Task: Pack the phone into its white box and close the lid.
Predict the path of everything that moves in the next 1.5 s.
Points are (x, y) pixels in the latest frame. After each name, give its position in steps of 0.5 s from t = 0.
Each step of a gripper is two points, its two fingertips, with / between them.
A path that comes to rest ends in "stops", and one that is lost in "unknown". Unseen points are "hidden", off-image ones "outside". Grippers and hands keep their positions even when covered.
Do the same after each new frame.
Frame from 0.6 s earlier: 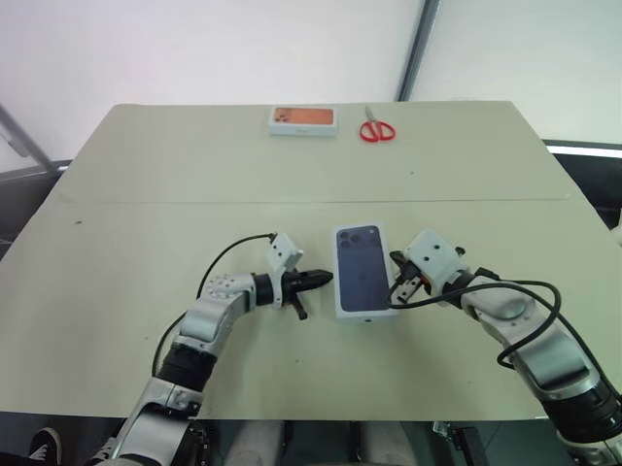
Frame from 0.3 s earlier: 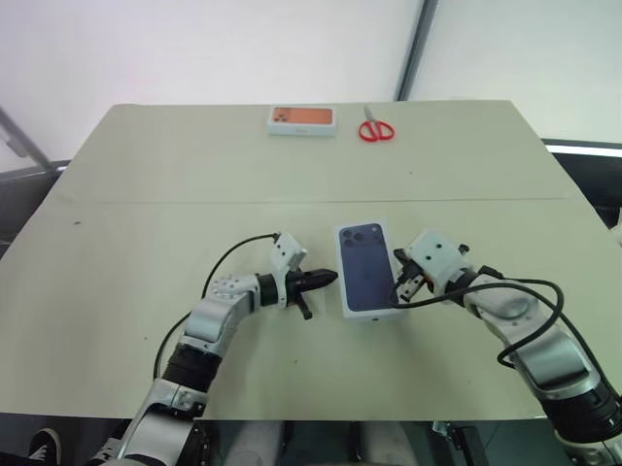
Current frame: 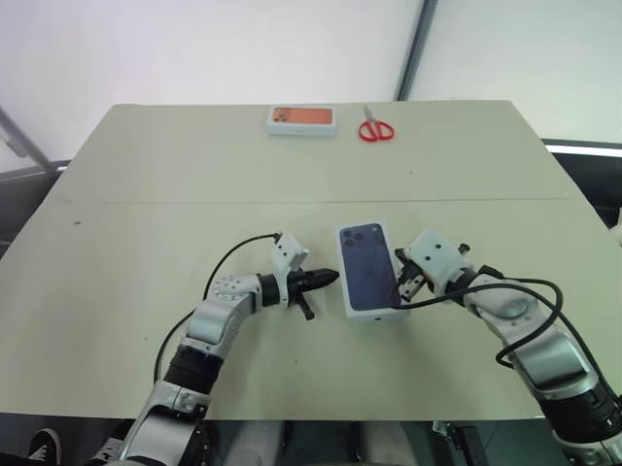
left gripper: (339, 273)/(338, 276) (341, 271)/(340, 274) (356, 246)/(355, 250) (361, 256)/(360, 259)
right gripper: (396, 250)/(397, 254) (398, 259)/(399, 263) (386, 248)/(387, 251) (377, 255)/(378, 259)

